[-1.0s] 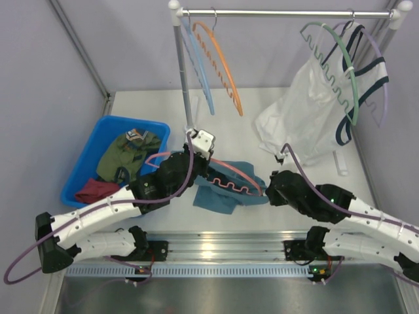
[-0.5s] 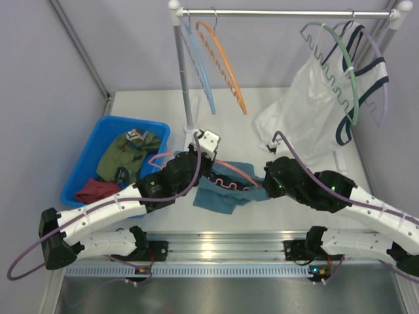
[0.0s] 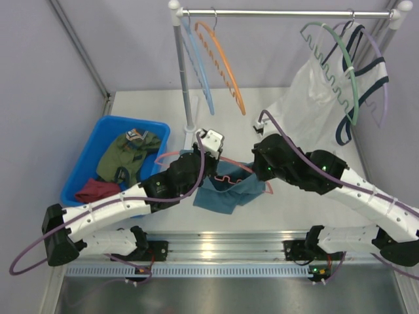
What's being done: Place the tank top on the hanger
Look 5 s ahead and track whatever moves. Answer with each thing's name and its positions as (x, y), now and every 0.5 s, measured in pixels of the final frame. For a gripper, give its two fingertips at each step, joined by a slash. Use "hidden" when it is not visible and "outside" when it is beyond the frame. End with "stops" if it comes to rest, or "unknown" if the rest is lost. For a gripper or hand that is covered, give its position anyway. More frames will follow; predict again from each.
teal tank top: (225, 183) (225, 182) (225, 182) (225, 183) (225, 183) (232, 186) (239, 185) (249, 179) (261, 151) (274, 115) (278, 106)
pink hanger: (215, 169) (220, 166) (222, 165) (226, 166) (232, 166) (244, 165) (258, 165) (276, 156) (284, 115) (297, 82) (301, 70)
robot's left gripper: (221, 149)/(221, 149) (223, 146)/(223, 146) (220, 145)/(220, 145) (219, 143)/(219, 143) (229, 142)/(229, 142) (229, 126)/(238, 132) (217, 120)/(227, 126) (217, 119)/(229, 128) (219, 133)/(230, 142) (217, 135)/(228, 144) (218, 137)/(229, 145)
robot's right gripper: (254, 167)/(254, 167) (248, 158)/(251, 157) (250, 158)/(262, 148) (246, 178)/(254, 164) (250, 176)/(252, 173) (261, 175)/(263, 173) (273, 179)/(275, 177) (283, 167)/(286, 166) (289, 124)/(292, 124) (301, 90)/(304, 90) (308, 79)/(311, 79)

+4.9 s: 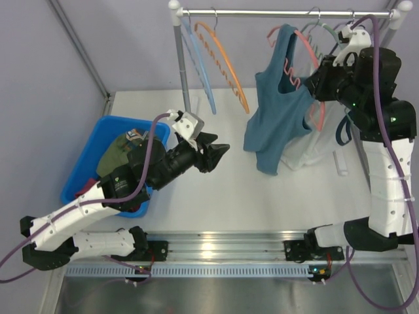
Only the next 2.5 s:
robot's left gripper: (218, 136)/(229, 145) (220, 139)/(230, 148) (221, 140)/(231, 149) (221, 143)/(232, 152) (212, 140)/(224, 148) (202, 144)/(215, 150)
robot's right gripper: (306, 81)/(310, 81) (308, 73)/(311, 73) (305, 73)/(309, 73) (302, 71)/(318, 71) (299, 84)/(320, 83) (300, 139)/(323, 135)

